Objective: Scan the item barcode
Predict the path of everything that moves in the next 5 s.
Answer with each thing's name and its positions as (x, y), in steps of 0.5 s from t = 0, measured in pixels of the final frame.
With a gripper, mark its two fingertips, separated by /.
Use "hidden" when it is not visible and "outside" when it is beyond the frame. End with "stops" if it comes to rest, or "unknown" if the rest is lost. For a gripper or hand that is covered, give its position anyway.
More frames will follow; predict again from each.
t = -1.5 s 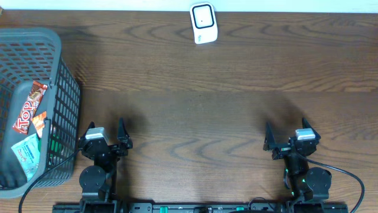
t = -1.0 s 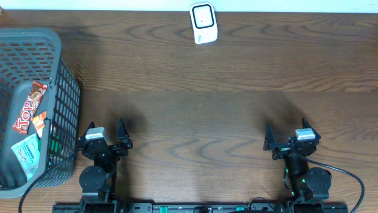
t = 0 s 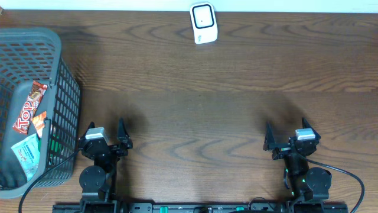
robot's left gripper: (94, 121)/(122, 118) (96, 121)/(123, 119) (112, 123)/(139, 127) (121, 116)/(148, 126) (79, 94)/(115, 93) outside/(37, 98) outside (17, 157)/(22, 125) (35, 157)/(41, 127) (47, 159)/(52, 130) (53, 161)/(59, 132)

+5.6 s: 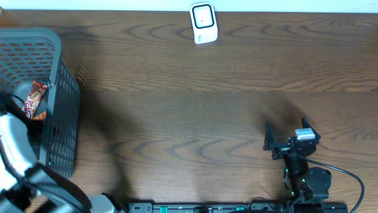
green-lidded jar: hidden hidden (169, 95) (182, 104) (199, 117) stops
robot's left gripper: (43, 151)/(49, 131) (29, 99)/(37, 76) (136, 92)/(154, 82) (184, 105)/(203, 111) (195, 112)/(211, 127) (193, 80)/(216, 101) outside/(11, 79) (17, 133)/(16, 101) (39, 136)/(31, 111) (43, 134)/(37, 111) (40, 128)/(40, 122)

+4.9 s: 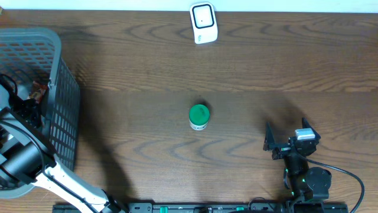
small orange and white packet: hidden (38, 98) (34, 64) hidden hidden (242, 111) stops
robot's left gripper: (39, 129)/(39, 119) (15, 101)/(15, 95) (104, 68)/(111, 65) (222, 78)/(229, 78) (243, 98)/(249, 98) (238, 104)/(256, 104) (222, 93)/(242, 91) (168, 44)/(200, 43) outside outside/(11, 108) outside/(17, 95)

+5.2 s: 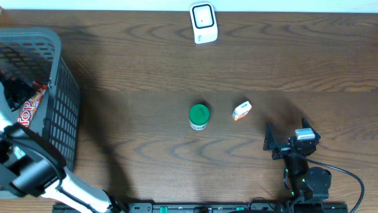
red Top candy bar: (30, 108) (30, 108) (28, 108) (2, 101) (84, 82) (165, 118) (171, 120) stops
robot's left gripper: outside/(24, 95) (12, 118)/(40, 103) (27, 118)/(29, 117) outside (97, 87)/(99, 86) (162, 123)/(164, 123) (160, 99)/(175, 97) (36, 83)/(71, 64) outside (20, 153)/(28, 126) (27, 147)/(35, 123)

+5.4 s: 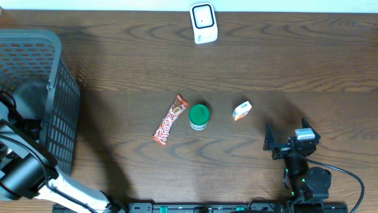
teal wipes packet: hidden hidden hidden (80, 78) (154, 73) (179, 76) (192, 85) (199, 92) stops
robot's left gripper: (28, 158)/(38, 135) (41, 161)/(41, 160) (8, 107)/(8, 105) (87, 83)/(88, 83) (159, 78)/(160, 79) (178, 77)/(179, 77) (192, 86)/(193, 86) (194, 94)/(195, 94) (173, 91)/(185, 87) (164, 61)/(182, 60) (75, 49)/(112, 47)

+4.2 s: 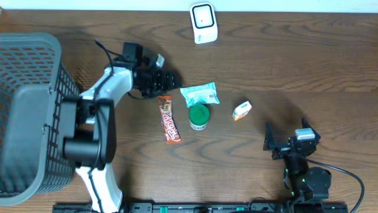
small orange and white packet: (242, 111) (242, 111) (242, 111) (242, 111) (242, 111) (242, 111) (242, 111) (240, 110) (239, 110) (234, 107) (227, 101)
robot's left gripper: (168, 84)/(182, 80) (156, 54)/(180, 58) outside/(1, 60) outside outside outside outside outside outside stops
robot's right gripper: (268, 122)/(301, 118) (268, 122)/(301, 118) (259, 124)/(289, 115) (254, 127)/(281, 124) (250, 96)/(269, 105) (247, 98)/(262, 118) (237, 100)/(251, 120) (235, 109)/(240, 116) (238, 112)/(240, 114) (235, 107)/(238, 109) (220, 99)/(223, 101)

